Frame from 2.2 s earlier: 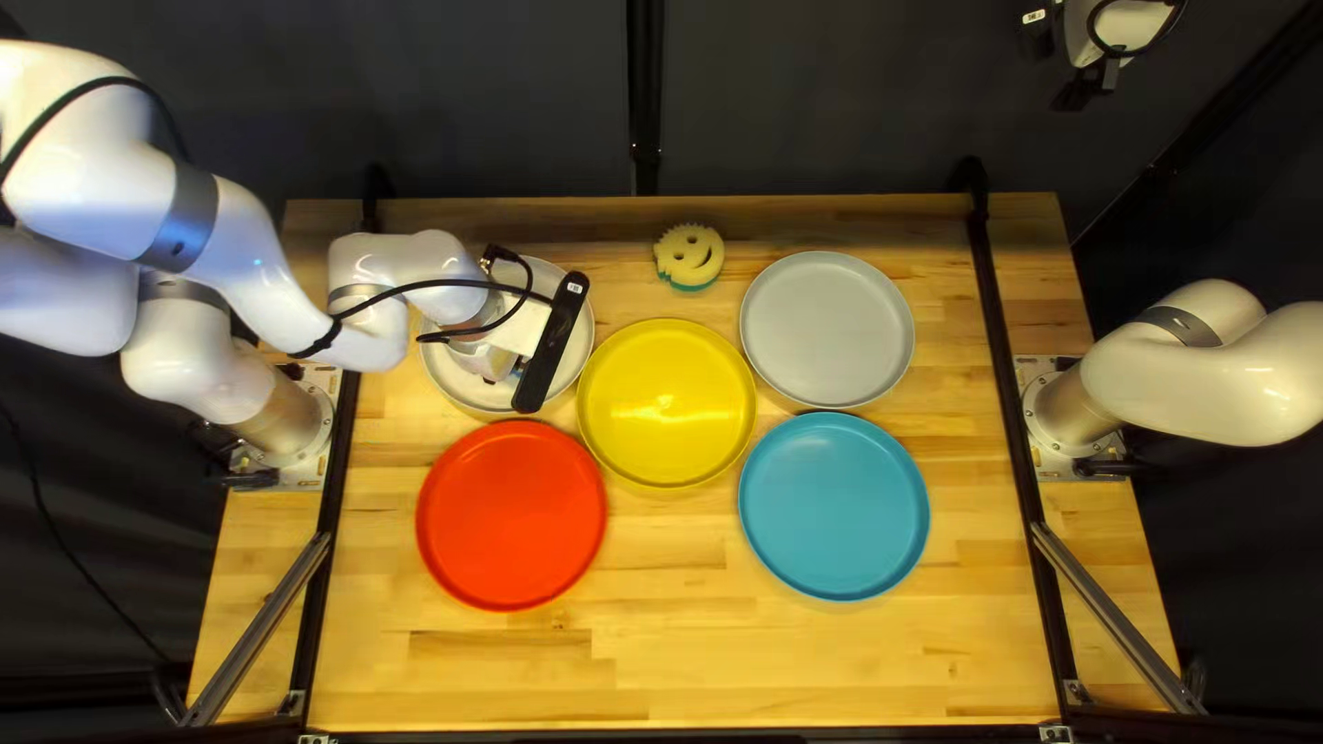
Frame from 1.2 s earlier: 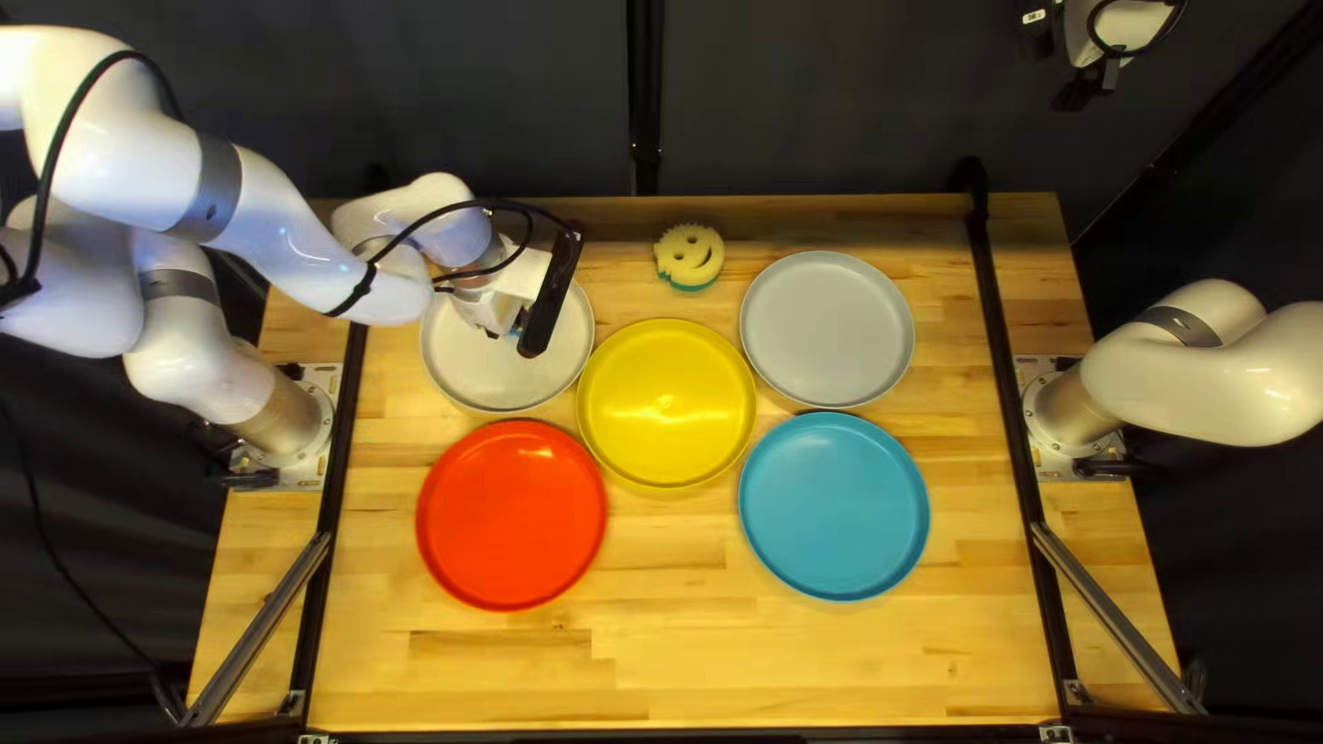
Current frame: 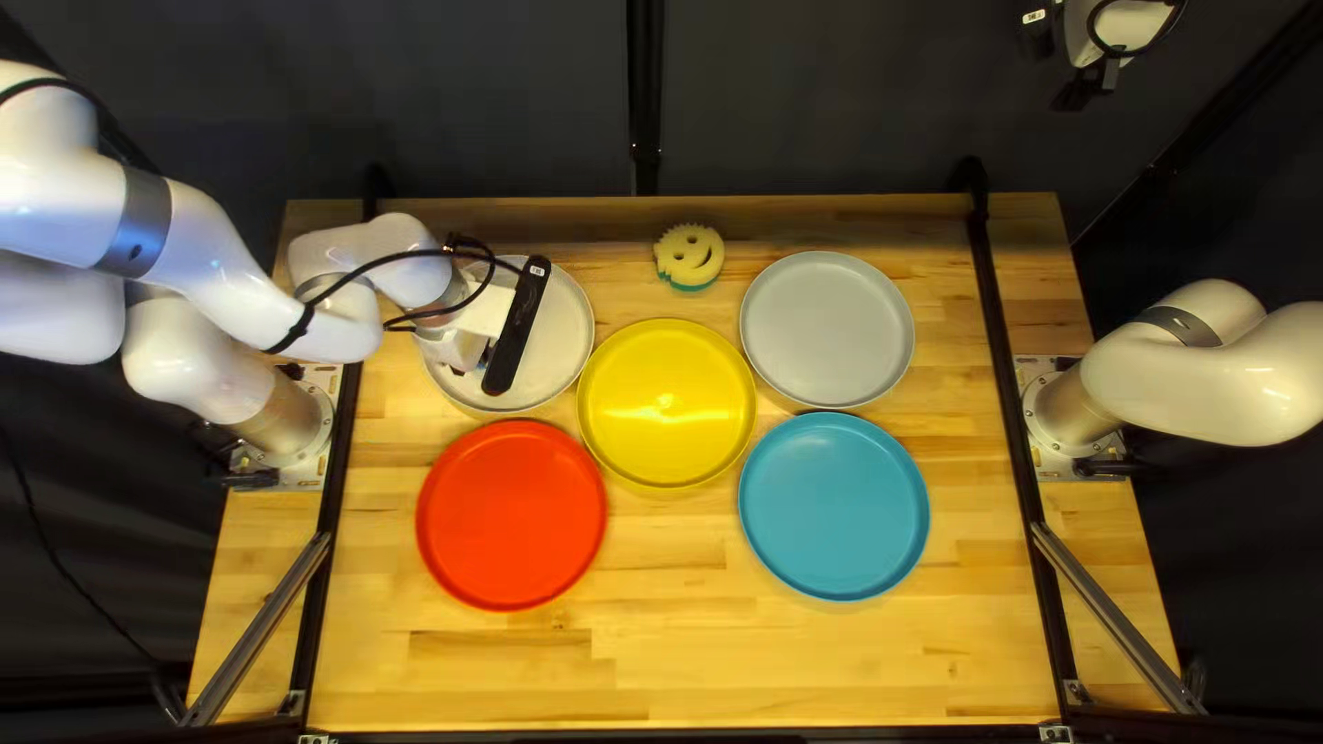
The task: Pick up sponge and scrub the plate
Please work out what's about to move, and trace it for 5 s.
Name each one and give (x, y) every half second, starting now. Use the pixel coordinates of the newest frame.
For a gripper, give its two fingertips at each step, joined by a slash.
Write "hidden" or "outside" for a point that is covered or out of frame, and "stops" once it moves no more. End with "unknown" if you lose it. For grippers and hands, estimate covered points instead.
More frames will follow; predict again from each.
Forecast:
yellow smiley sponge: (490, 333) (480, 313) (475, 337) (476, 326) (486, 307) (496, 320) (499, 332) (513, 305) (531, 318) (576, 352) (595, 370)
robot's left gripper: (485, 357)/(485, 357) (477, 330)/(477, 330) (470, 366)/(470, 366) (465, 354)/(465, 354) (488, 313)/(488, 313) (494, 344)/(494, 344) (494, 360)/(494, 360) (516, 318)/(516, 318) (526, 332)/(526, 332) (572, 374)/(572, 374) (604, 407)/(604, 407)

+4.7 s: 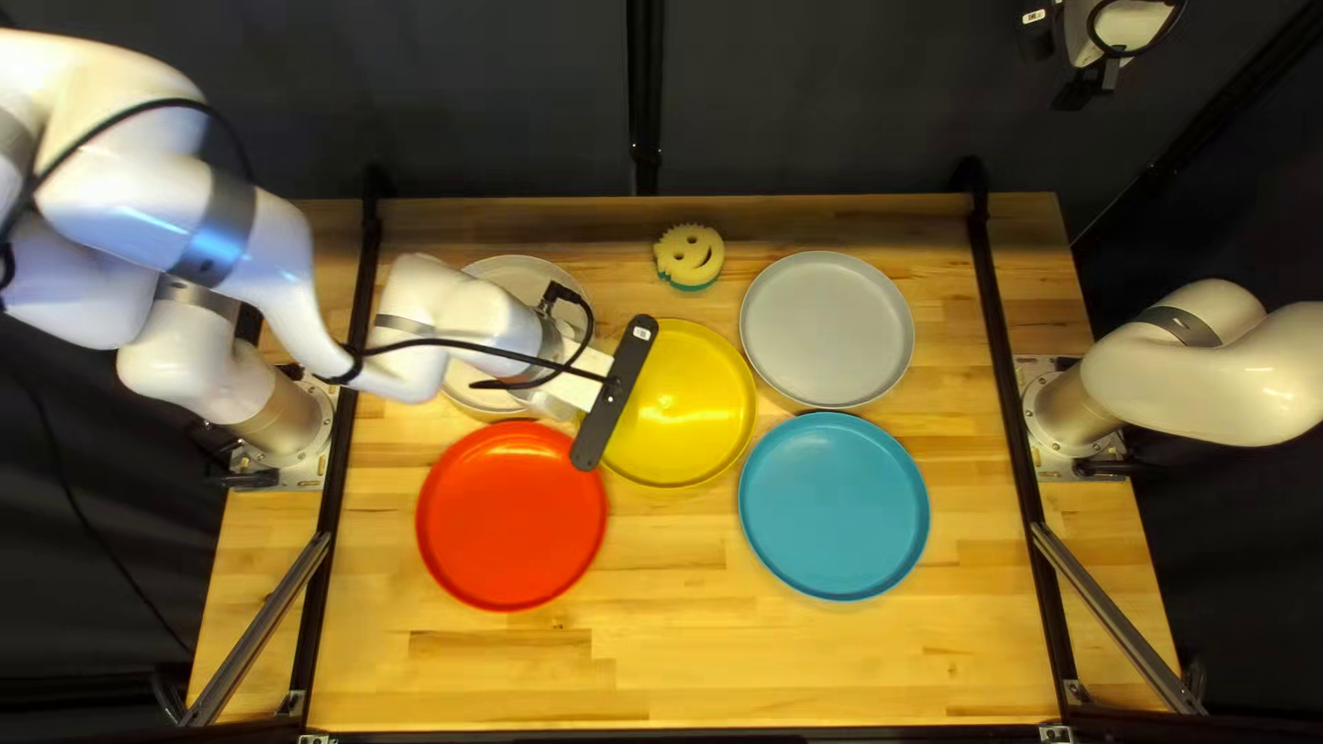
yellow smiley sponge: (589, 364) (599, 374) (620, 384) (622, 382) (624, 379) (628, 392) (643, 380) (657, 366) (661, 379) (663, 393) (661, 409)
robot's left gripper: (588, 389)/(588, 389) (604, 407)/(604, 407) (621, 416)/(621, 416) (627, 412)/(627, 412) (627, 396)/(627, 396) (630, 444)/(630, 444) (643, 413)/(643, 413) (656, 389)/(656, 389) (647, 442)/(647, 442) (662, 419)/(662, 419) (673, 422)/(673, 422)

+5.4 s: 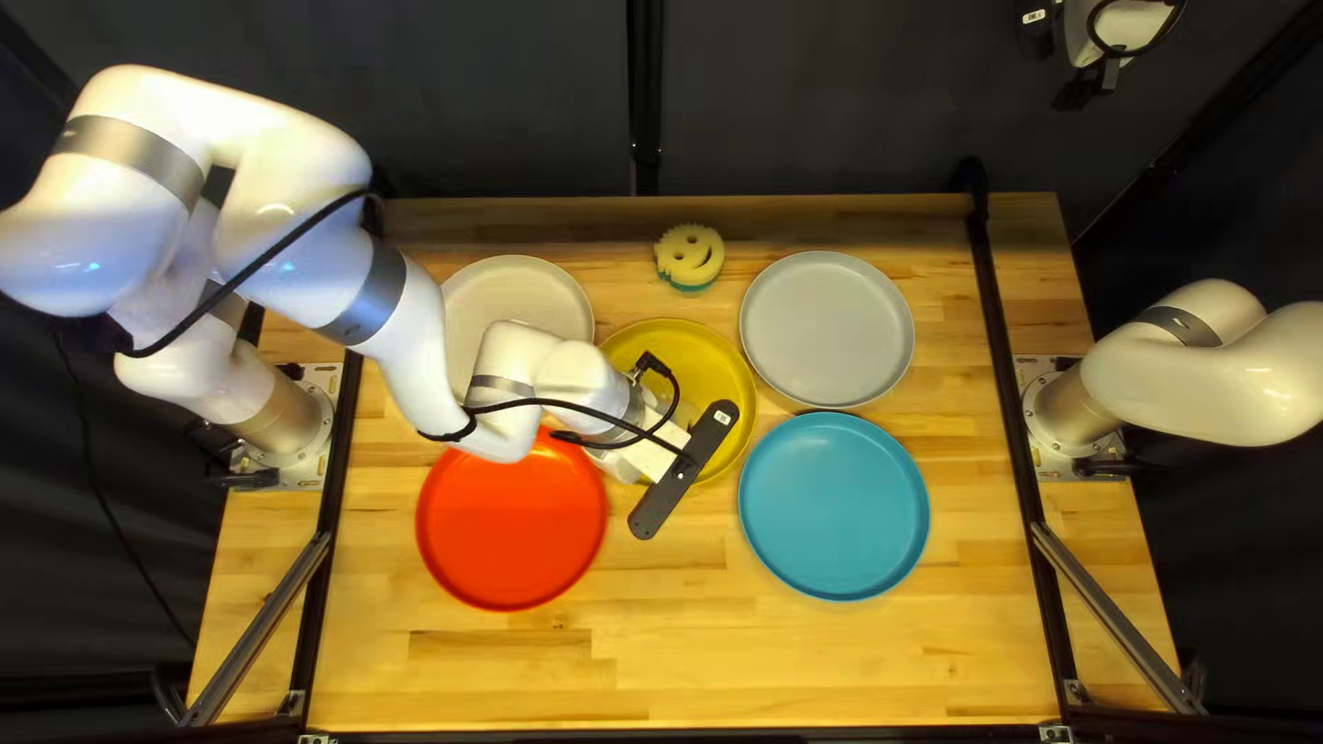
yellow smiley sponge: (659, 422) (677, 398) (677, 395) (674, 394) (676, 380) (672, 373) (665, 396) (673, 466) (686, 552) (694, 576) (697, 579)
robot's left gripper: (654, 455)/(654, 455) (675, 431)/(675, 431) (680, 416)/(680, 416) (650, 448)/(650, 448) (677, 431)/(677, 431) (662, 385)/(662, 385) (667, 428)/(667, 428) (663, 472)/(663, 472) (667, 576)/(667, 576) (694, 575)/(641, 632) (692, 569)/(640, 626)

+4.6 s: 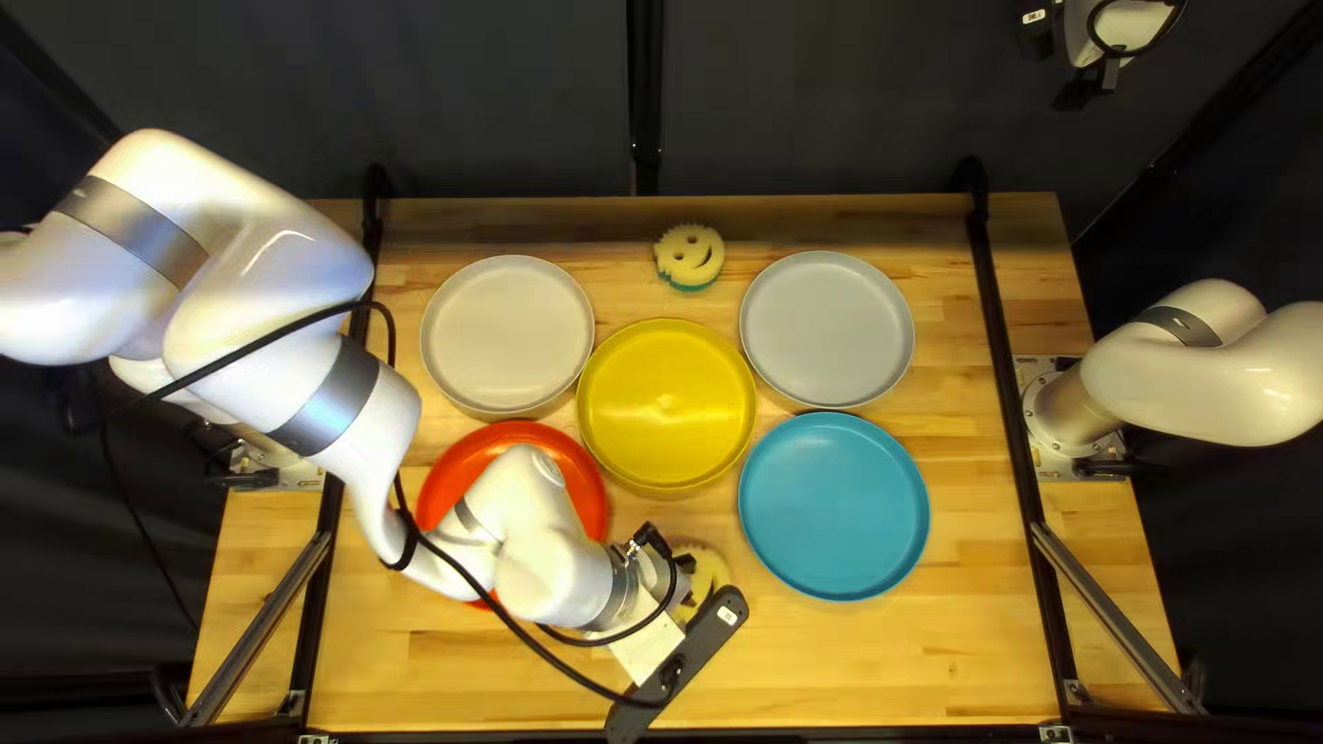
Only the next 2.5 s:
robot's left gripper: (694, 575)/(641, 632) (687, 538)/(635, 596) (641, 419)/(593, 478) (562, 293)/(519, 353) (457, 156)/(422, 224) (410, 139)/(376, 215)

